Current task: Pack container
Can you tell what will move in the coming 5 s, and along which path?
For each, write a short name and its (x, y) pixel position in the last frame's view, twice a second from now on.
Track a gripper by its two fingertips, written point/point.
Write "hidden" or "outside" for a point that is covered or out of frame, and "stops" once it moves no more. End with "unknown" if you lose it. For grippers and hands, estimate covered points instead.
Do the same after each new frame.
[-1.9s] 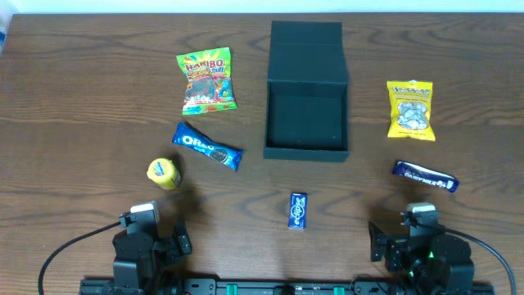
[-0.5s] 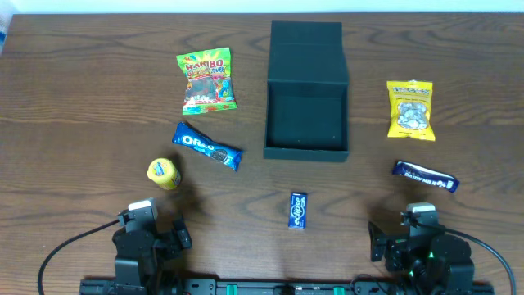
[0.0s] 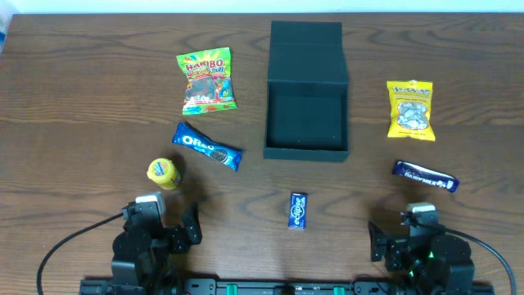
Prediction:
left gripper: (141, 208)/(194, 203) (136, 180)/(194, 176) (156, 121)/(211, 122) (174, 87)/(225, 88) (178, 53)/(225, 49) (181, 62)/(225, 58) (183, 71)/(226, 67) (185, 78)/(226, 73) (188, 81)/(230, 77) (192, 83)/(230, 79) (201, 81)/(219, 79)

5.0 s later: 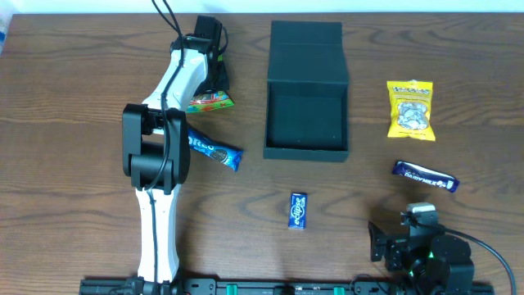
green Haribo candy bag: (206, 79) (208, 75) (209, 66) (214, 55) (298, 79) (331, 103) (338, 115) (337, 116) (330, 112) (328, 115) (326, 118)
left gripper: (201, 81)/(219, 79) (204, 77)/(216, 76) (205, 68)/(216, 67) (210, 57)/(220, 57) (293, 82)/(304, 84) (325, 107)/(336, 108) (333, 119)/(343, 120) (331, 119)/(342, 120) (324, 115)/(336, 115) (319, 117)/(339, 117) (313, 119)/(341, 119)

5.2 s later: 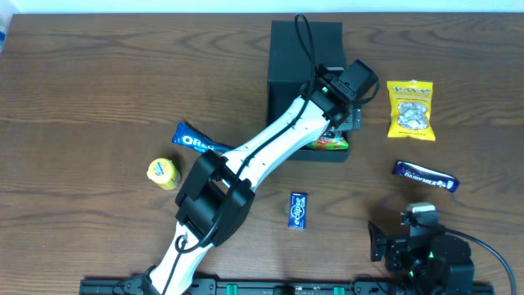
left gripper: (311, 120)/(342, 120) (301, 117)/(344, 117) (300, 119)/(341, 119) (301, 120)/(343, 120) (298, 116)/(340, 116) (296, 110)/(336, 111) (301, 113)/(342, 117) (269, 109)/(313, 107) (240, 110)/(287, 103) (227, 135)/(272, 121) (215, 152)/(258, 128)

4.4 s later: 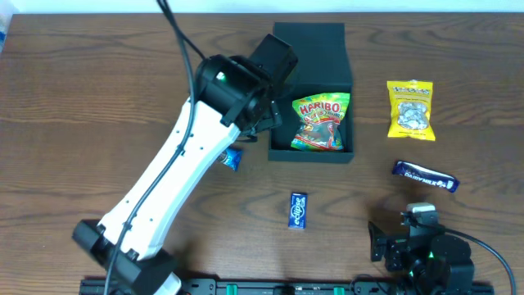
left gripper: (229, 132)/(275, 120) (218, 148)/(261, 127) (206, 165)/(247, 134) (198, 170)/(232, 132) (201, 165)/(234, 130) (200, 165)/(231, 131) (199, 163)/(227, 129) (198, 163)/(226, 130) (197, 163)/(224, 130) (199, 164)/(224, 135) (202, 157)/(213, 142)

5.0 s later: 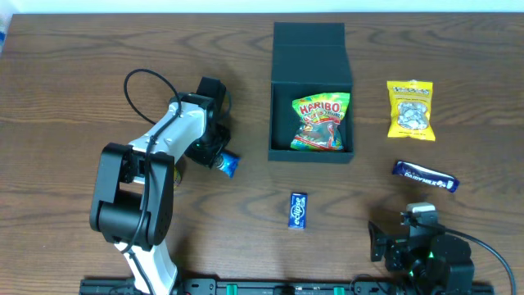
blue Oreo pack: (206, 149) (206, 142) (206, 136) (238, 112) (267, 111) (281, 112) (284, 113) (285, 114) (284, 117) (282, 119) (281, 121)
left gripper: (202, 157)/(213, 142) (201, 149)/(212, 135) (201, 142)/(212, 128) (230, 114)/(247, 107) (258, 109)/(276, 111) (272, 110)/(290, 112) (275, 111)/(293, 113) (276, 112)/(294, 114) (276, 115)/(293, 116) (274, 116)/(292, 118) (272, 118)/(294, 120)

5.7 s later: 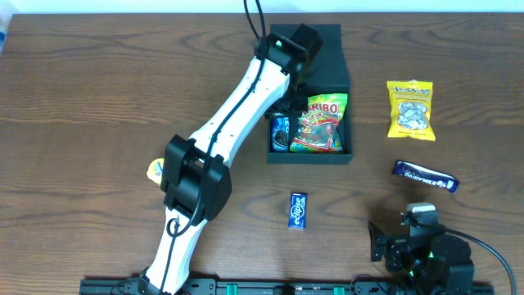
left gripper: (273, 102)/(299, 104) (268, 93)/(295, 96) (223, 128)/(263, 129) (179, 163)/(231, 161) (170, 178)/(224, 177) (170, 188)/(223, 187) stops
right gripper: (371, 223)/(414, 221) (371, 223)/(414, 221) (371, 223)/(414, 221) (371, 223)/(414, 221) (372, 221)/(415, 220) (372, 219)/(416, 218) (379, 204)/(423, 205) (387, 186)/(432, 190) (394, 165)/(440, 172) (399, 142)/(448, 151) (402, 128)/(453, 138)

